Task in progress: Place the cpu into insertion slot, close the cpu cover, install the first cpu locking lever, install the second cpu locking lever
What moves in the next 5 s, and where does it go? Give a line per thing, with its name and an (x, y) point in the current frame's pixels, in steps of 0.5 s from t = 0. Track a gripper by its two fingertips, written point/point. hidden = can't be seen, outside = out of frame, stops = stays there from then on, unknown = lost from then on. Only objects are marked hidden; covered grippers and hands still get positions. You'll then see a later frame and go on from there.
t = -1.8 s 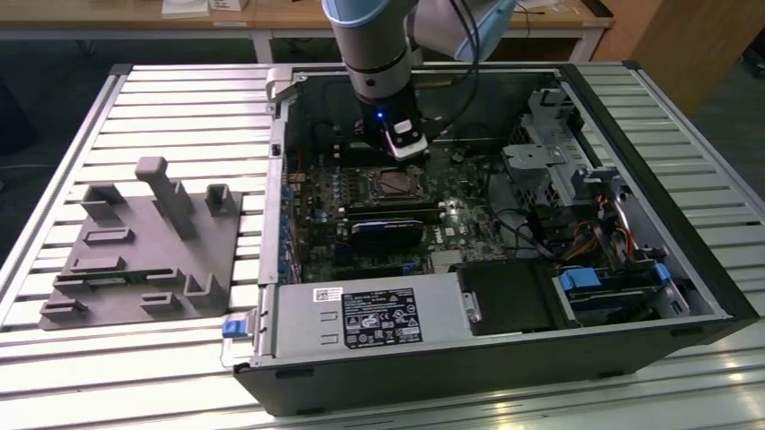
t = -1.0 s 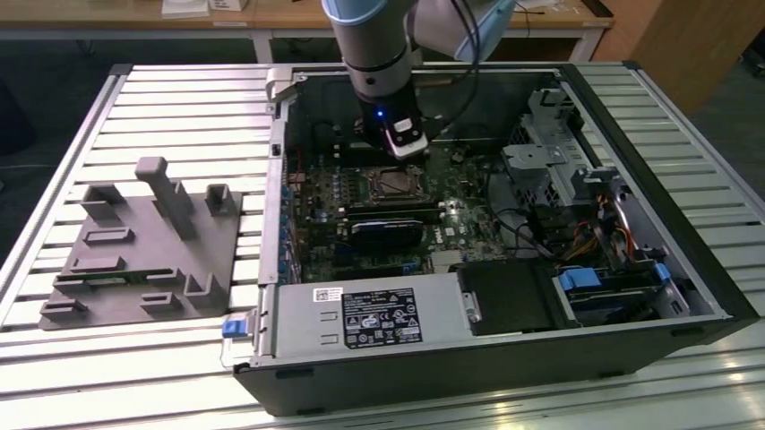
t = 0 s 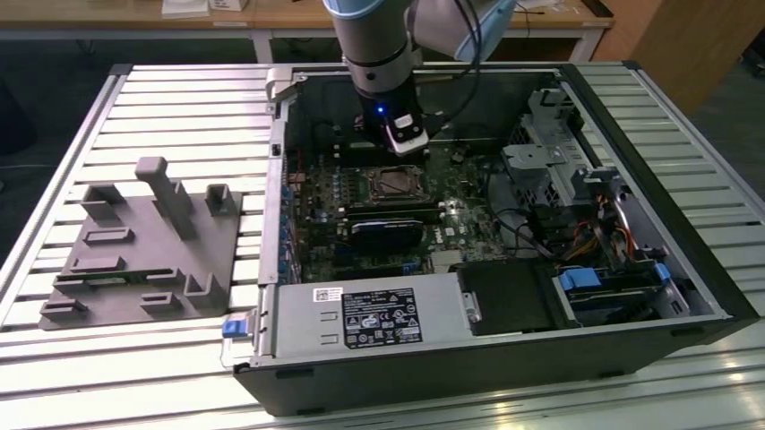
gripper: (404, 164)/(404, 164) (402, 168)/(401, 168) (399, 171)/(399, 171) (399, 174)/(399, 174) (399, 177)/(399, 177) (399, 181)/(399, 181) (399, 185)/(399, 185) (399, 187)/(399, 187) (399, 187)/(399, 187) (399, 185)/(399, 185) (400, 179)/(400, 179)

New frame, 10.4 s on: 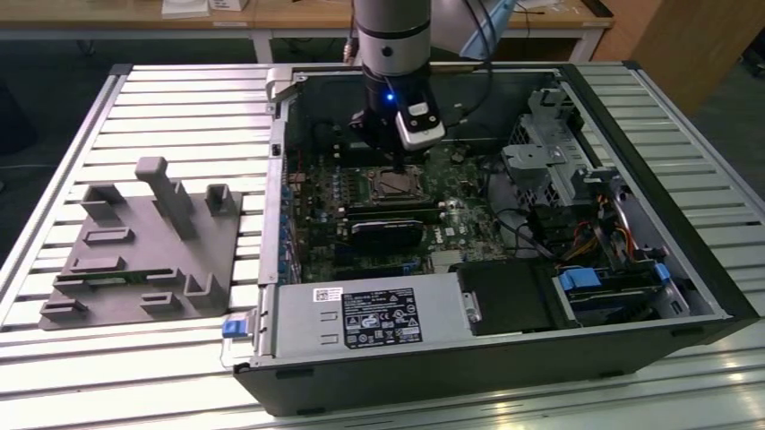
gripper: (402, 176)/(401, 176) (403, 182)/(402, 182) (404, 186)/(403, 186) (403, 189)/(403, 189) (402, 191)/(402, 191) (401, 192)/(401, 192) (400, 193)/(399, 193) (397, 195)/(397, 195) (394, 198)/(393, 198) (390, 200)/(390, 200) (386, 201)/(386, 201)

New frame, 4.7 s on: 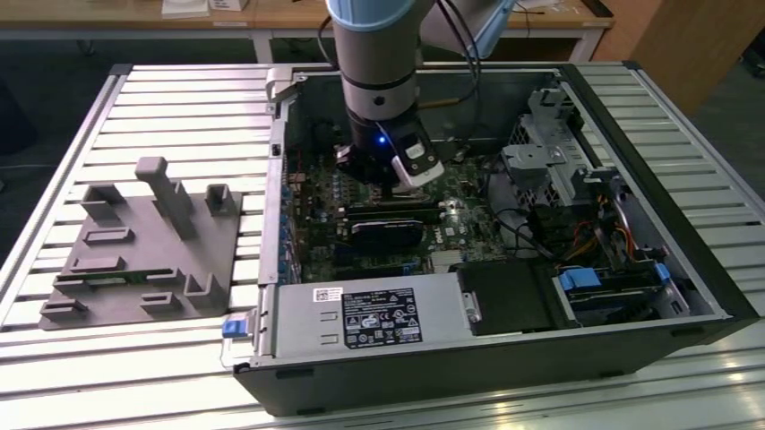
gripper: (388, 201)/(388, 201) (385, 201)/(385, 201) (383, 201)/(383, 201) (383, 202)/(383, 202) (382, 203)/(382, 203) (379, 205)/(379, 205) (378, 206)/(377, 206) stops

